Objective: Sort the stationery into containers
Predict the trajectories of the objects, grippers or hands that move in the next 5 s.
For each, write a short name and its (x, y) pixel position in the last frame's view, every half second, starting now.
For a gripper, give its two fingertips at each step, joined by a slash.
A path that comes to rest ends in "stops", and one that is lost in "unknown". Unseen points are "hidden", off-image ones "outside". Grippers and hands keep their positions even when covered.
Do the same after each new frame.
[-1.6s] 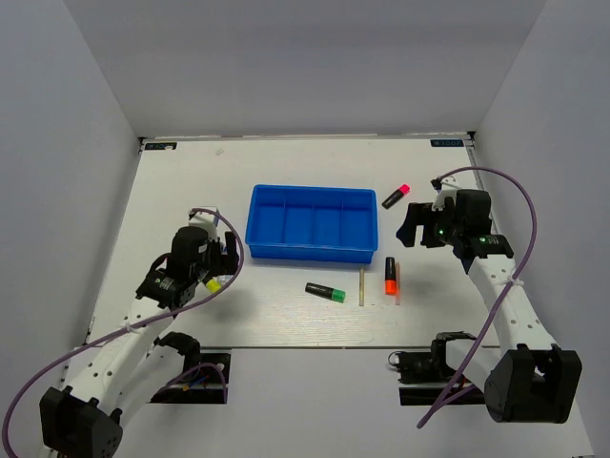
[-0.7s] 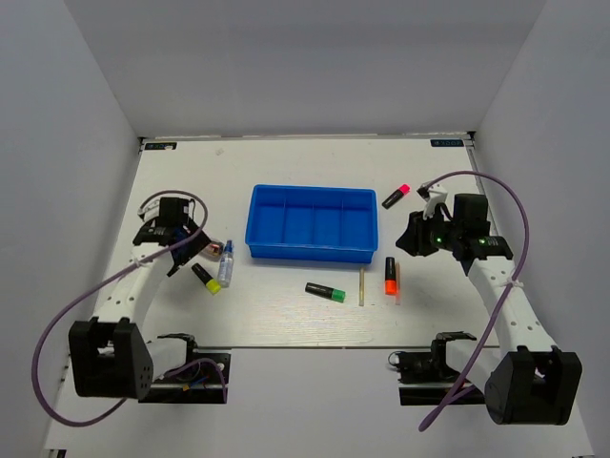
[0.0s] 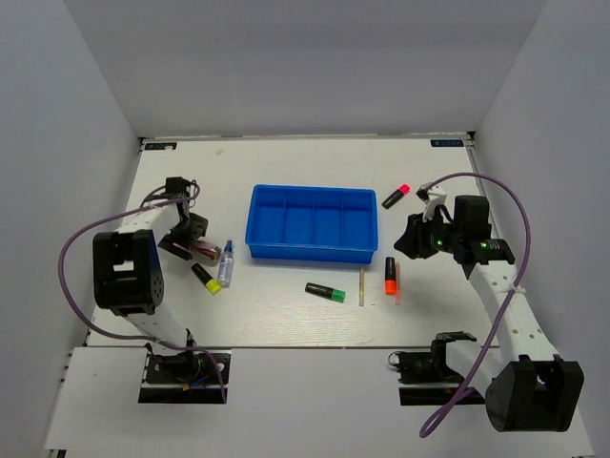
pink-capped tube: (204, 248) (213, 218) (228, 197) (266, 209) (265, 221) stops
robot's left gripper: (190, 257)/(201, 238) (194, 252)/(201, 240) (232, 185)/(245, 179) (267, 204)/(280, 205) (265, 217)/(279, 219) (261, 215)/(279, 217) (207, 228)/(235, 225) (193, 260)/(221, 254) (195, 261)/(222, 256) stops
robot's right gripper: (395, 244)/(403, 241) (387, 250)/(410, 239) (388, 251)/(399, 245) (387, 254)/(400, 247) (385, 255)/(403, 246) (397, 249)/(402, 247) (400, 183)/(414, 184) (393, 185)/(411, 188) (391, 196)/(407, 198) (391, 199)/(399, 200) (396, 203)/(403, 204)

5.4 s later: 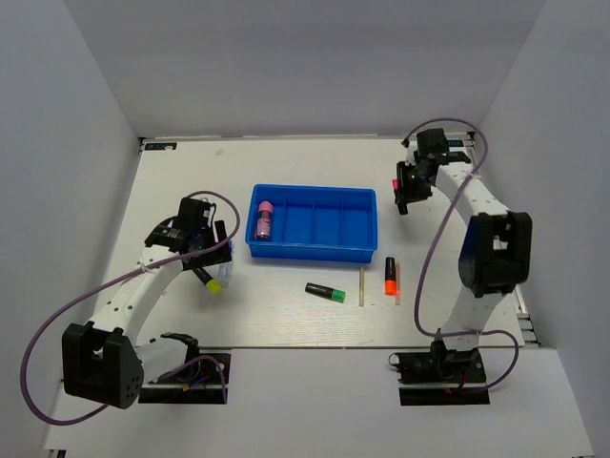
pink highlighter: (399, 197) (332, 205) (304, 205) (299, 215) (302, 225) stops
yellow highlighter: (206, 278) (206, 278) (206, 278) (206, 278) (206, 278) (200, 280) (201, 274) (216, 236) (274, 209) (291, 215) (308, 221)
robot's left gripper: (198, 264)/(225, 259) (198, 269)/(222, 264) (187, 283)/(205, 271) (191, 284)/(205, 270) (196, 291)/(207, 278) (197, 291)/(208, 278) (197, 289)/(204, 282) (210, 243)/(219, 238) (286, 209)/(296, 209) (295, 220)/(305, 220) (296, 216)/(305, 216)
robot's right gripper: (397, 202)/(404, 202) (331, 211)/(336, 210) (301, 210)/(307, 209) (297, 219)/(304, 218) (291, 220)/(309, 218) (298, 215)/(316, 212) (311, 222)/(330, 216) (343, 233)/(352, 226) (366, 250)/(371, 245) (386, 241)/(399, 233) (393, 248)/(408, 244)

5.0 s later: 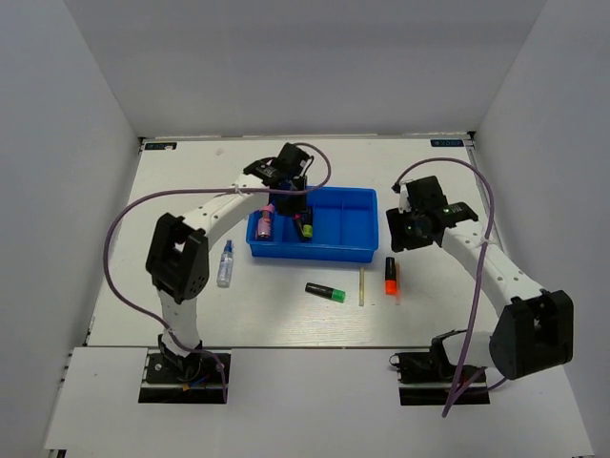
orange highlighter: (390, 276) (390, 276) (390, 276) (390, 276) (393, 275) (381, 260) (348, 234) (305, 206) (300, 222) (290, 227) (290, 227)
robot's left gripper: (296, 216)/(305, 216) (265, 274)/(287, 277) (254, 295)/(276, 296) (256, 296)/(278, 297) (257, 300)/(278, 301) (257, 298)/(279, 299) (259, 291)/(281, 292) (252, 291)/(274, 290) (250, 293)/(272, 292) (276, 287)/(276, 287) (310, 283)/(332, 268)
robot's right gripper: (393, 248)/(408, 244) (384, 269)/(396, 268) (382, 274)/(395, 273) (385, 276)/(399, 275) (390, 275)/(398, 275) (381, 274)/(388, 272) (326, 205)/(330, 204) (301, 206)/(308, 206) (295, 217)/(307, 217) (322, 217)/(322, 217) (380, 277)/(393, 257)

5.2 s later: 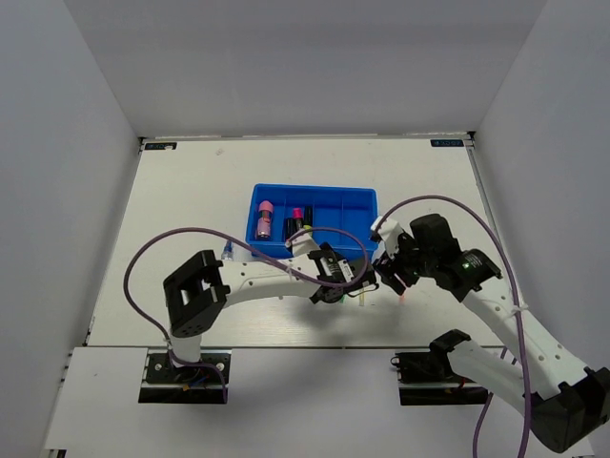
green highlighter: (325, 292) hidden hidden (318, 297) (304, 307) (296, 307) (292, 271) (296, 226) (300, 219) (296, 227) (296, 227)
robot's left gripper: (316, 285)/(335, 269) (318, 291)/(332, 279) (316, 295)/(329, 283) (309, 299)/(319, 290) (286, 315)/(299, 304) (285, 314)/(292, 309) (293, 270)/(303, 267) (293, 210)/(301, 208) (298, 214)/(307, 213) (297, 209)/(299, 209) (210, 250)/(227, 243)
robot's right gripper: (382, 279)/(396, 260) (385, 273)/(401, 254) (387, 271)/(403, 252) (388, 271)/(405, 253) (389, 270)/(406, 252) (386, 273)/(408, 250) (396, 265)/(396, 265) (394, 268)/(395, 267) (392, 271)/(397, 266) (391, 272)/(397, 265) (388, 277)/(397, 266)

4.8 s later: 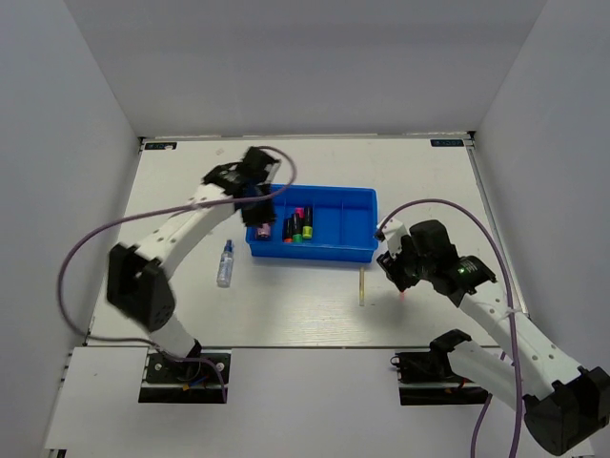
clear glue bottle with blue cap: (226, 264) (226, 264) (224, 264) (217, 265) (216, 240) (310, 208) (327, 218) (332, 223) hidden (332, 223) (332, 223)
robot's left gripper: (262, 225)/(270, 223) (212, 271)/(232, 264) (211, 266)/(230, 262) (209, 270)/(218, 269) (211, 243)/(222, 241) (310, 206)/(320, 206) (327, 217)/(336, 218) (325, 217)/(340, 218) (321, 248)/(340, 254) (292, 287)/(311, 294) (294, 288)/(313, 295)
robot's right gripper: (388, 276)/(399, 264) (389, 277)/(395, 269) (388, 277)/(396, 269) (388, 277)/(396, 268) (393, 271)/(393, 271) (398, 268)/(410, 259) (398, 267)/(414, 256) (402, 265)/(414, 257) (414, 271)/(418, 269) (398, 281)/(407, 279) (400, 282)/(405, 281)

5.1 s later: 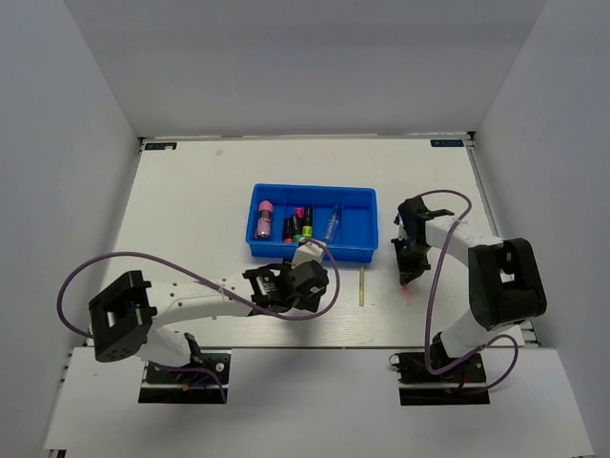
thin pink pen: (405, 284) (403, 273) (375, 225) (361, 206) (361, 211) (360, 214) (361, 210) (362, 208) (364, 208) (361, 216) (355, 227)
robot's left gripper: (297, 289)/(317, 296) (305, 287)/(324, 294) (311, 286)/(330, 292) (312, 284)/(331, 290) (318, 282)/(337, 288) (318, 282)/(337, 288) (314, 284)/(333, 291) (314, 284)/(333, 291) (325, 280)/(344, 287) stops
robot's right gripper: (404, 281)/(404, 281) (407, 269)/(407, 269) (370, 213)/(370, 213) (360, 206)/(360, 206) (360, 217)/(360, 217) (360, 212)/(360, 212) (360, 207)/(360, 207) (356, 210)/(363, 210) (357, 204)/(365, 204) (360, 212)/(361, 212) (360, 211)/(361, 211)

